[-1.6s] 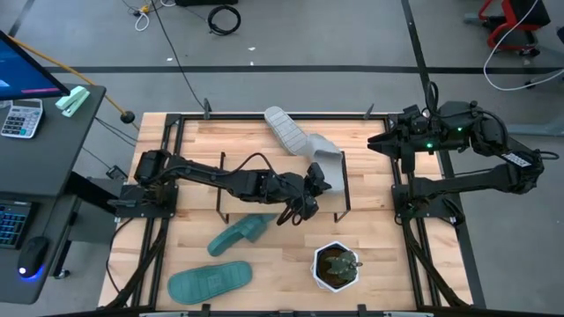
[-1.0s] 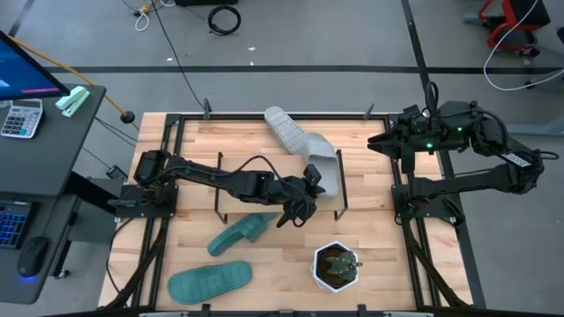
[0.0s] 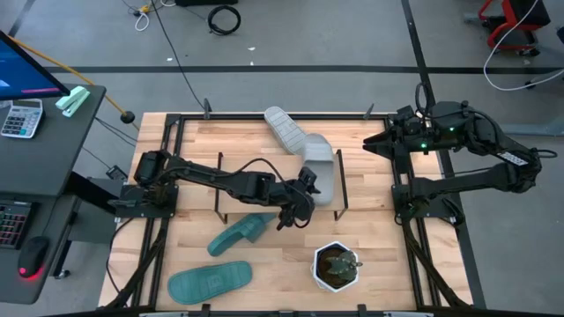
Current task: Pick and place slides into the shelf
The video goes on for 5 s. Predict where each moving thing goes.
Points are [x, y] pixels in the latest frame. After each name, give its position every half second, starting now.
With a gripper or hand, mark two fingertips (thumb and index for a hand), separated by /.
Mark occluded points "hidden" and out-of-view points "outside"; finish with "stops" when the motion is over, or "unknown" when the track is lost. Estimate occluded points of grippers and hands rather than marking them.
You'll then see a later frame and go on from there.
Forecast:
robot's left gripper: [319, 191]/[313, 204] [311, 184]/[308, 198] [293, 147]/[299, 157] [276, 112]/[282, 119] [271, 111]/[278, 114] [263, 100]/[269, 101] [258, 101]/[264, 100] [258, 102]/[263, 103] [259, 108]/[265, 109] stops
robot's right gripper: [361, 147]/[362, 142] [361, 147]/[362, 142] [358, 147]/[359, 142] [353, 149]/[354, 143] [339, 150]/[341, 144] [328, 138]/[330, 133] [326, 134]/[327, 129] [317, 141]/[319, 137] [312, 143]/[314, 139] stops

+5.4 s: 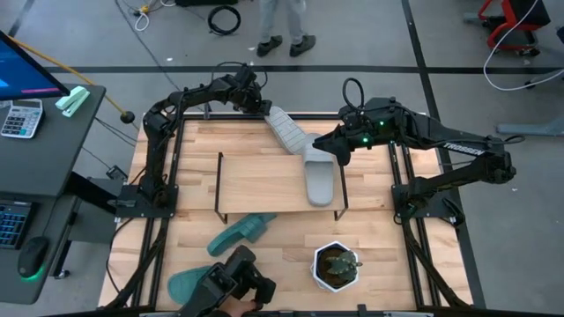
gray slide sandal: [288, 133] [288, 133] [288, 133] [288, 133] [289, 132] [289, 131] [289, 132] [288, 132] [290, 132] [289, 131] [285, 113]
human hand: [256, 305]/[236, 291] [259, 307]/[238, 294] [260, 307]/[239, 294] [261, 307]/[240, 294] [264, 306]/[244, 295] [267, 304]/[247, 296] outside outside outside outside outside
robot's left gripper: [262, 114]/[270, 115] [262, 115]/[272, 116] [262, 115]/[272, 116] [264, 117]/[274, 118] [267, 119]/[278, 121] [279, 112]/[279, 112] [275, 106]/[278, 106] [270, 123]/[281, 123] [275, 140]/[286, 142] [278, 138]/[283, 139] [279, 120]/[282, 120]

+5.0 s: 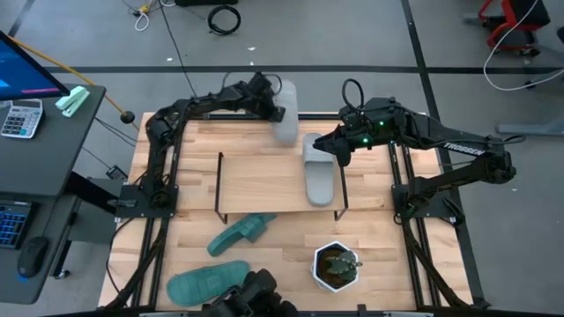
gray slide sandal: [285, 113] [277, 69] [296, 88] [298, 93] [292, 93] [294, 105] [296, 109] [297, 112] [298, 115] [299, 116] [303, 112]
robot's left gripper: [279, 120]/[282, 120] [267, 81]/[270, 84] [280, 86]/[280, 91] [280, 97]/[282, 101] [275, 101]/[279, 105] [274, 105]/[278, 109] [276, 111]/[280, 116] [279, 114]/[282, 119] [280, 116]/[283, 121] [280, 117]/[284, 122] [274, 112]/[283, 124]
robot's right gripper: [312, 146]/[314, 142] [319, 144]/[320, 140] [342, 125]/[343, 120] [352, 123]/[352, 118] [356, 118]/[355, 108] [343, 132]/[342, 105] [321, 129]/[319, 102] [307, 133]/[301, 109] [306, 135]/[299, 117] [305, 131]/[302, 125] [307, 125]/[305, 119]

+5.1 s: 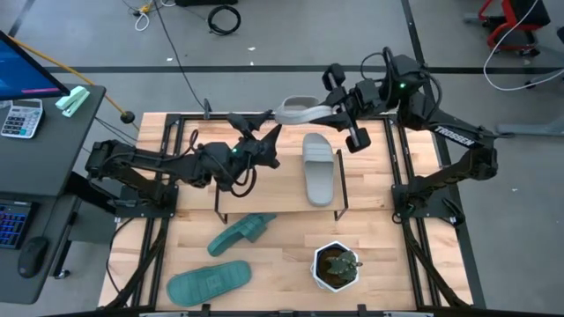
gray slide sandal: [303, 112] [300, 118] [287, 127] [283, 131] [284, 128] [281, 126] [278, 127] [275, 136] [276, 144] [278, 151] [280, 154]
robot's left gripper: [271, 110]/[281, 123] [237, 77]/[254, 85] [223, 56]/[238, 61] [226, 71]/[241, 78] [235, 125]/[240, 131] [247, 155]/[249, 159] stops
robot's right gripper: [310, 121]/[308, 115] [300, 124]/[298, 119] [278, 142]/[277, 137] [270, 146]/[268, 141] [272, 141]/[270, 136] [271, 141]/[269, 136] [265, 138]/[263, 133] [262, 149]/[261, 144] [265, 157]/[263, 152] [267, 167]/[266, 163] [270, 168]/[269, 164]

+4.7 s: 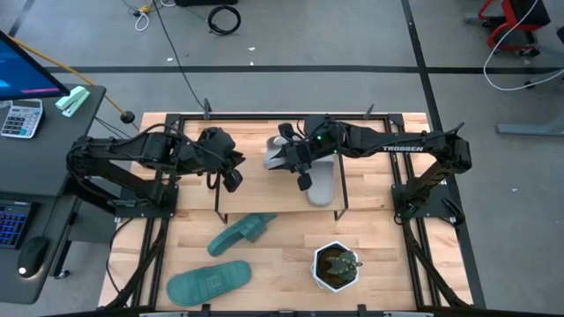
gray slide sandal: [279, 153] [281, 154] [292, 152] [293, 156] [293, 162] [293, 165] stops
robot's left gripper: [242, 155]/[245, 159] [243, 155]/[246, 159] [242, 154]/[245, 158] [243, 154]/[246, 158] [244, 154]/[246, 158] [243, 152]/[246, 155] [247, 154]/[250, 157] [254, 157]/[256, 161] [256, 163]/[259, 166] [267, 182]/[269, 186] [272, 185]/[274, 189]
robot's right gripper: [267, 169]/[266, 164] [269, 167]/[268, 162] [283, 165]/[282, 161] [280, 171]/[279, 166] [282, 179]/[281, 175] [285, 191]/[284, 184] [290, 201]/[286, 190] [291, 201]/[286, 188] [305, 168]/[303, 154] [332, 144]/[335, 133] [341, 142]/[347, 133]

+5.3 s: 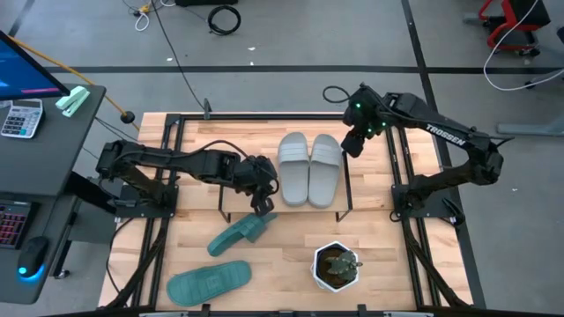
robot's left gripper: [272, 188]/[274, 192] [273, 195]/[274, 199] [280, 198]/[281, 202] [284, 196]/[285, 200] [276, 205]/[278, 209] [254, 195]/[256, 199] [233, 218]/[235, 220] [206, 234]/[210, 237] [203, 236]/[212, 244] [199, 236]/[207, 244] [201, 231]/[214, 243]
robot's right gripper: [345, 142]/[350, 133] [349, 136]/[355, 128] [349, 136]/[355, 128] [347, 135]/[353, 127] [345, 135]/[350, 127] [343, 135]/[348, 127] [339, 133]/[344, 124] [338, 134]/[342, 126] [341, 158]/[340, 147] [326, 193]/[320, 180] [308, 201]/[303, 187]

